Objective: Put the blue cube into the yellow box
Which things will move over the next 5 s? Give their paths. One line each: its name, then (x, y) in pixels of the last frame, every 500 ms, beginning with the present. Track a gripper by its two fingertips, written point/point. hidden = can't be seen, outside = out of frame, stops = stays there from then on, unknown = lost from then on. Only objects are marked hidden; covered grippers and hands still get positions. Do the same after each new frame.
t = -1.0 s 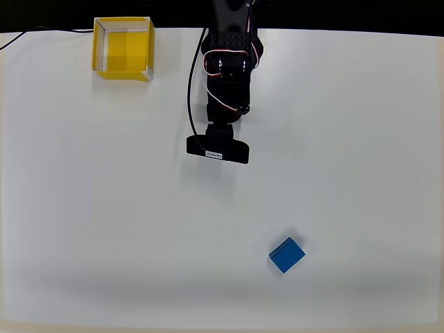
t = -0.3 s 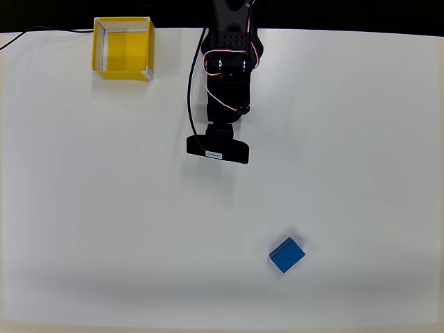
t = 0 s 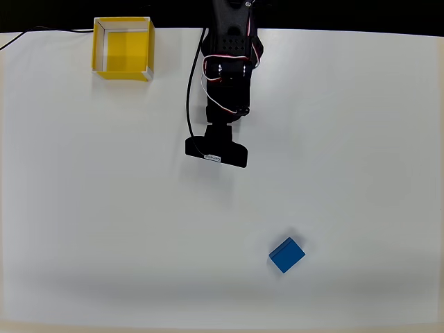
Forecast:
blue cube: (287, 255) (287, 255) (287, 255) (287, 255) (287, 255) (287, 255) (286, 254) (282, 250) (280, 244) (228, 250) (187, 183)
gripper: (224, 122)/(226, 122) (191, 193)/(226, 209) (194, 246)/(223, 276) (245, 266)/(276, 296) (274, 254)/(306, 281) (267, 249)/(296, 277) (268, 250)/(296, 276) (271, 251)/(288, 265) (272, 247)/(288, 256) (215, 255)/(235, 262) (104, 162)/(117, 177)

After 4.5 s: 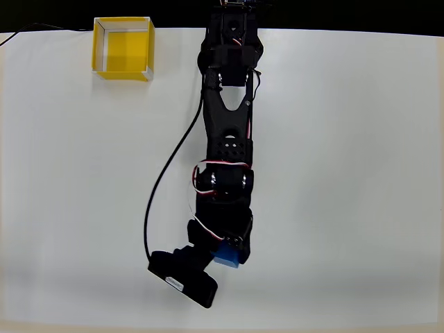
blue cube: (228, 250) (187, 183) (147, 116) (106, 49) (119, 52) (116, 46) (120, 52) stops
gripper: (215, 255)/(235, 262) (104, 162)/(117, 177) (81, 75)/(87, 93) (95, 45)/(98, 64) (109, 47)/(112, 65) (108, 40)/(109, 58) (115, 41)/(114, 62) (129, 36)/(132, 57) (122, 43)/(126, 54) (150, 124)/(158, 129) (223, 135)/(223, 135)

